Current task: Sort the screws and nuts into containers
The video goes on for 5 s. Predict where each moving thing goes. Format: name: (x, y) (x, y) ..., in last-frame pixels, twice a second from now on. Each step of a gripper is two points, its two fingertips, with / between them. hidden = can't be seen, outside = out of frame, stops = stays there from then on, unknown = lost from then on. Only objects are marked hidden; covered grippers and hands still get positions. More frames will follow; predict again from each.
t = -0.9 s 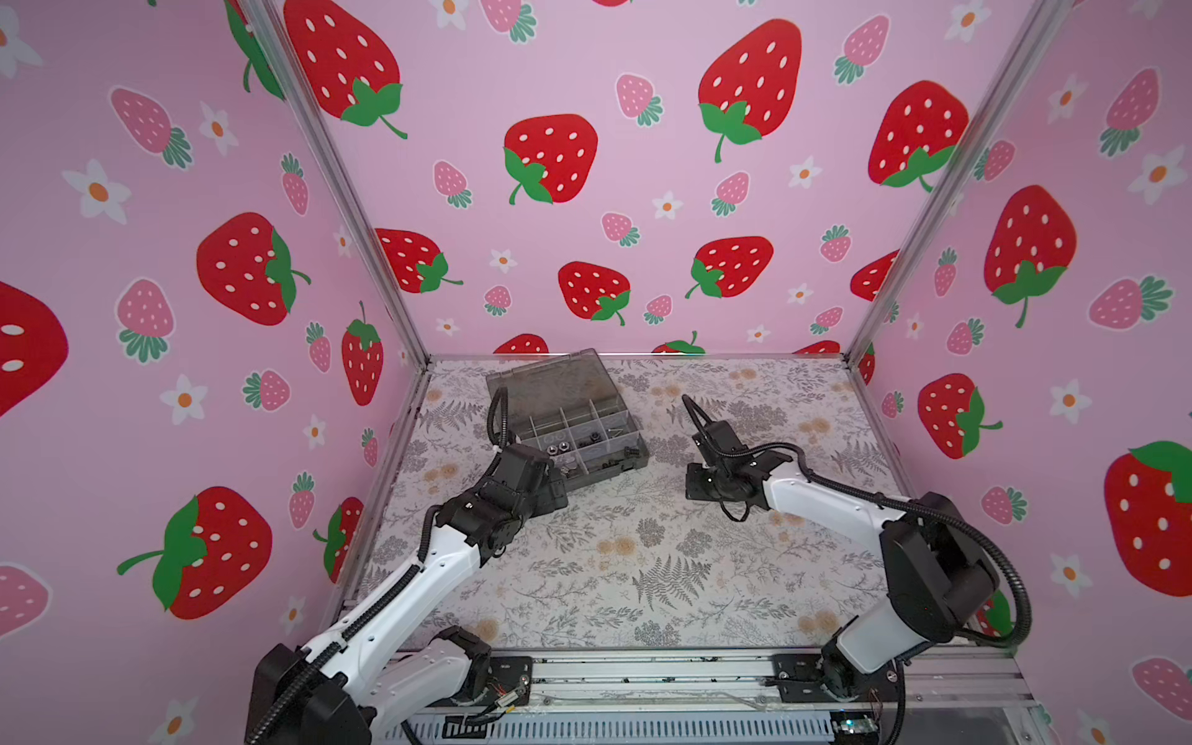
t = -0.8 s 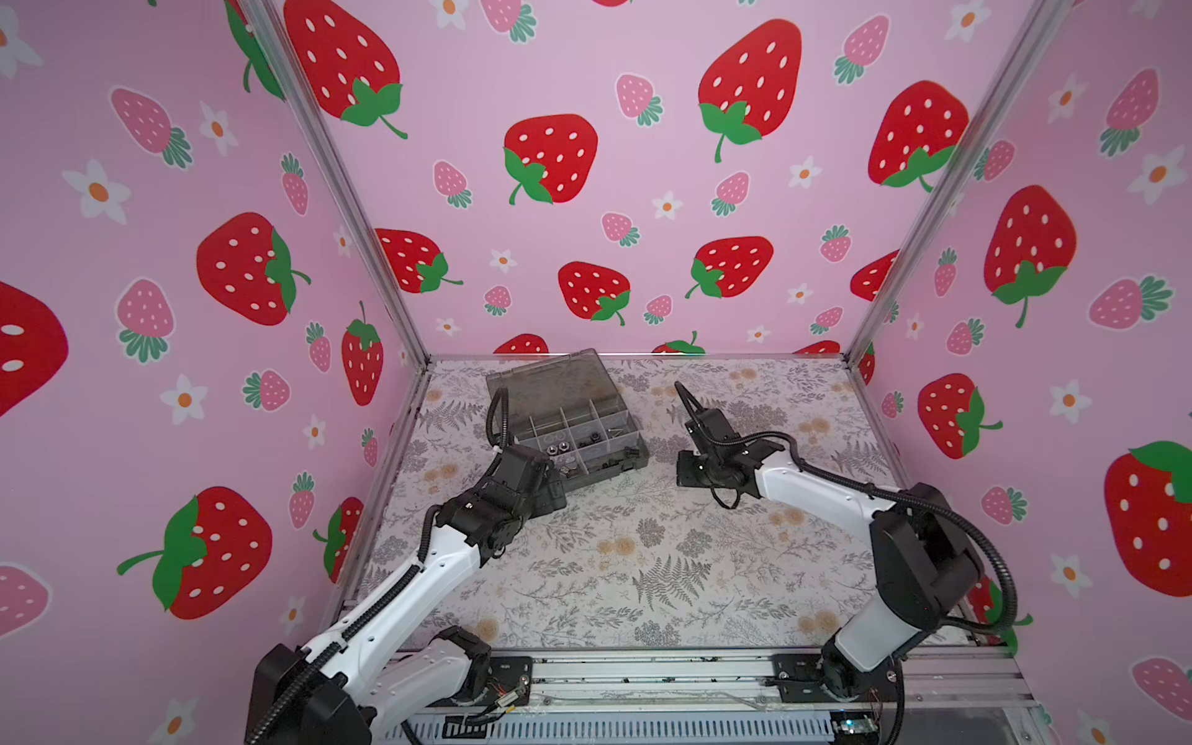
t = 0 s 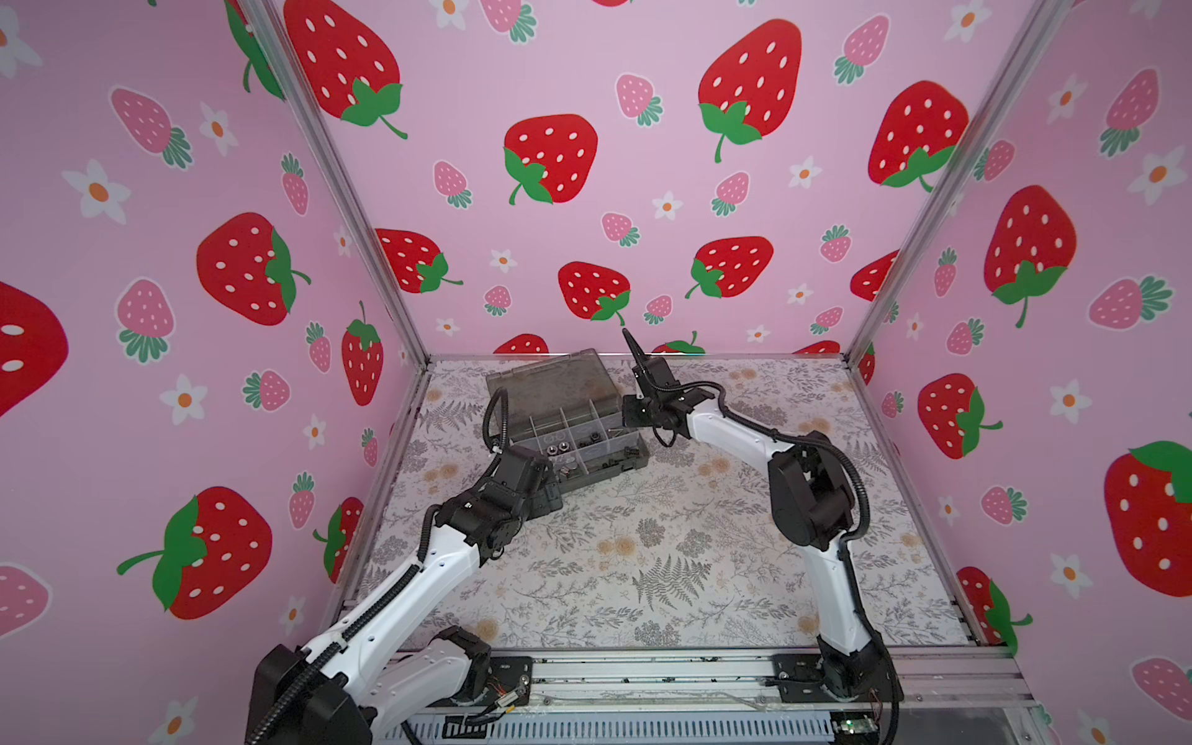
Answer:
robot's left gripper: (501, 500)/(549, 485) (499, 500)/(547, 485) (493, 496)/(542, 480) (468, 492)/(519, 472) (441, 490)/(494, 469) (428, 488)/(480, 468) (438, 485)/(487, 469) (464, 474)/(510, 468) (480, 463)/(523, 460) stops
robot's right gripper: (627, 410)/(628, 410) (618, 418)/(622, 418) (613, 421)/(628, 420) (658, 426)/(703, 424) (751, 441)/(800, 453) (790, 453)/(842, 469) (806, 469)/(860, 484) (814, 474)/(869, 490) (812, 464)/(867, 477) (792, 470)/(844, 475) (790, 446)/(839, 450)

